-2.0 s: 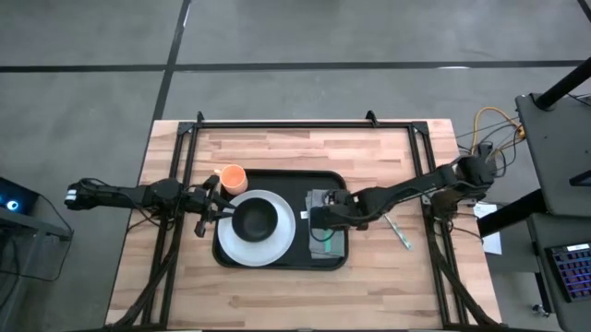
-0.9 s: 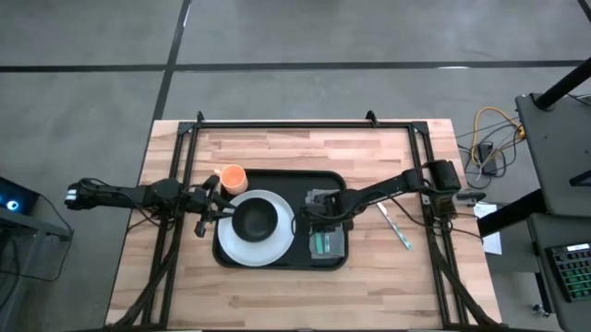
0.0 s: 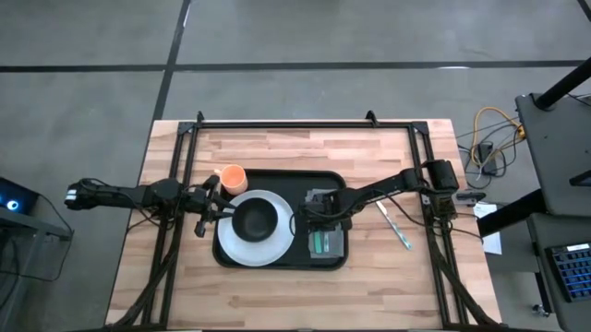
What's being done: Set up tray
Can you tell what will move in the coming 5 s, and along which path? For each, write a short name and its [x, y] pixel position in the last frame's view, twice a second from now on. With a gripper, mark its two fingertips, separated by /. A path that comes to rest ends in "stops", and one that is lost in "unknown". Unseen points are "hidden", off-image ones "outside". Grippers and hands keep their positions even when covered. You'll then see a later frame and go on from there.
teal-handled knife: [391, 220] [391, 220] [391, 220] [391, 220] [391, 220] [391, 220] [391, 220] [391, 220] [390, 221] [383, 221] [369, 221]
robot's right gripper: [313, 228]/[317, 228] [313, 228]/[317, 228] [312, 228]/[317, 228] [324, 221]/[329, 220] [345, 216]/[351, 214] [373, 221]/[381, 218] [387, 223]/[395, 219] [388, 226]/[396, 222] [391, 228]/[396, 225] [383, 226]/[383, 226] [370, 228]/[370, 228]

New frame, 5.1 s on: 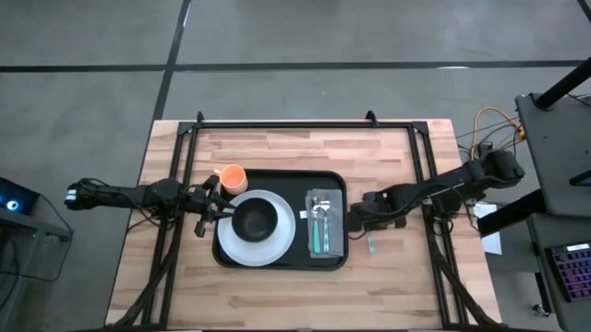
teal-handled knife: [366, 221] [354, 223] [339, 224] [336, 221] stops
robot's right gripper: [367, 228]/[367, 228] [353, 230]/[354, 230] [339, 230]/[339, 230] [337, 226]/[337, 226] [335, 224]/[335, 224] [333, 224]/[333, 224] [330, 224]/[336, 224] [322, 223]/[328, 222] [296, 206]/[300, 202] [290, 219]/[291, 215] [321, 210]/[321, 205]

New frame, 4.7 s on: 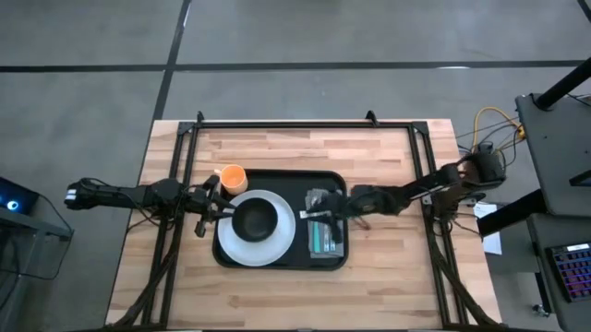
robot's right gripper: [304, 217]/[303, 213] [333, 209]/[333, 204] [356, 205]/[356, 201] [363, 208]/[362, 205] [369, 210]/[368, 207] [374, 213]/[373, 209] [373, 219]/[372, 215] [378, 230]/[376, 227] [368, 207]/[368, 204] stops

